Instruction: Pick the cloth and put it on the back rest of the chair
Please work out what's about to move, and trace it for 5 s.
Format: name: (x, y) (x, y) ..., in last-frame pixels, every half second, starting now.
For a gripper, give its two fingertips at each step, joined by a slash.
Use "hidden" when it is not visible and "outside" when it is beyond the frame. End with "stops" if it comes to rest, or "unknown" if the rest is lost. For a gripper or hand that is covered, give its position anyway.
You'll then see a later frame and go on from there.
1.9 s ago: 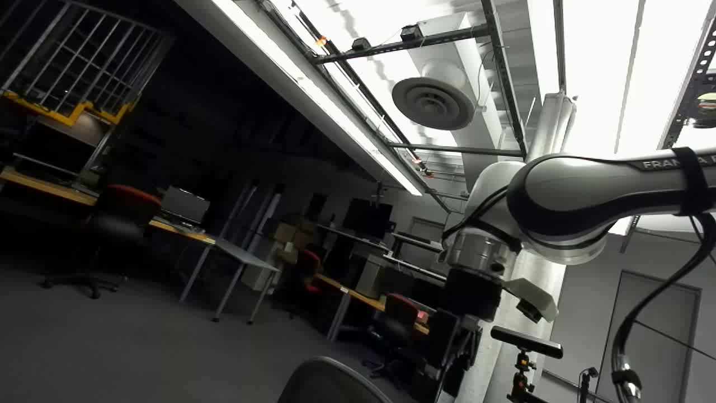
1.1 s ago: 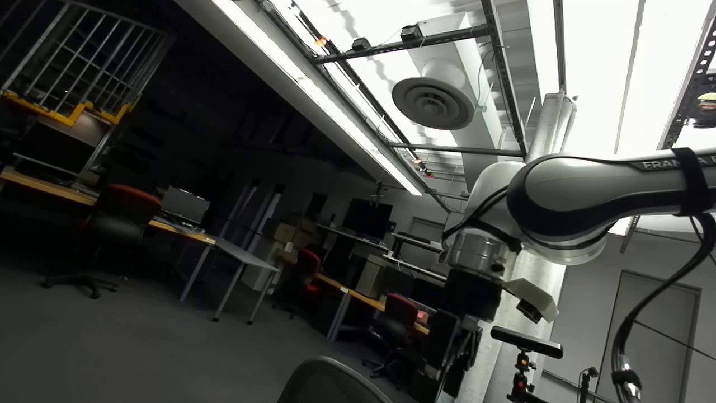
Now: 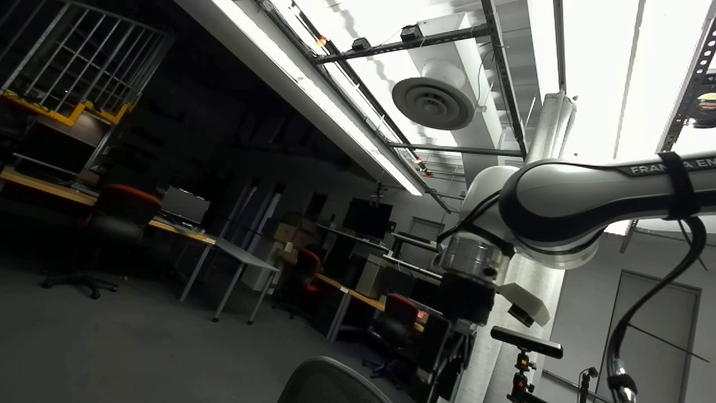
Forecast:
gripper: (443, 395)/(421, 400) outside outside outside outside outside outside outside outside outside outside

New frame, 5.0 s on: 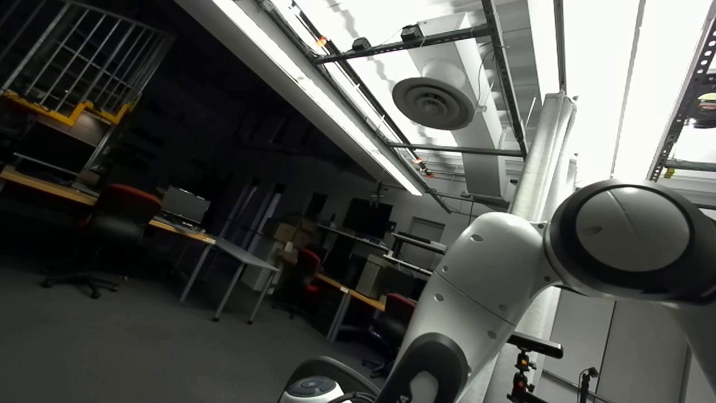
navy and grey jacket: hidden hidden hidden hidden (276, 387) (292, 366) (303, 352) (319, 343) (347, 339) (368, 335) (385, 331)
gripper: outside outside outside outside (317, 378)/(313, 378) (331, 328)/(327, 328) (346, 288)/(343, 287) (370, 267)/(367, 266) (400, 259)/(397, 258) (424, 253)/(421, 251) (446, 237)/(443, 236)

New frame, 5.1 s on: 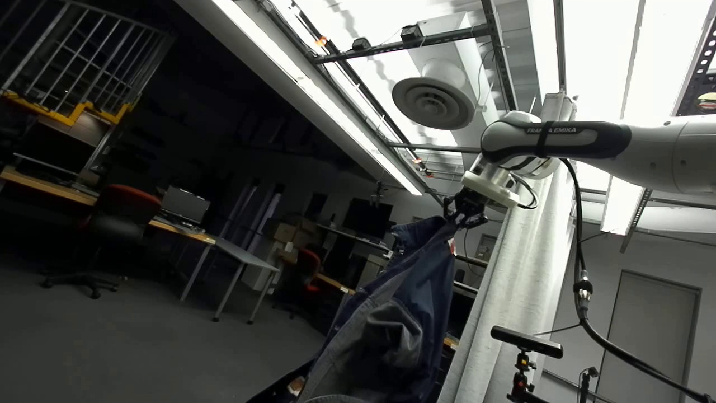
navy and grey jacket: (389, 330) (402, 341) (404, 349) (385, 368) (365, 386) stops
gripper: (452, 236)/(449, 234) (470, 256)/(467, 255) (479, 277)/(476, 276) (477, 285)/(471, 282) (487, 283)/(465, 272) (485, 280)/(458, 266) (451, 274)/(424, 261) (406, 292)/(378, 282) (381, 328)/(351, 321) (377, 365)/(345, 364) (380, 369)/(348, 370)

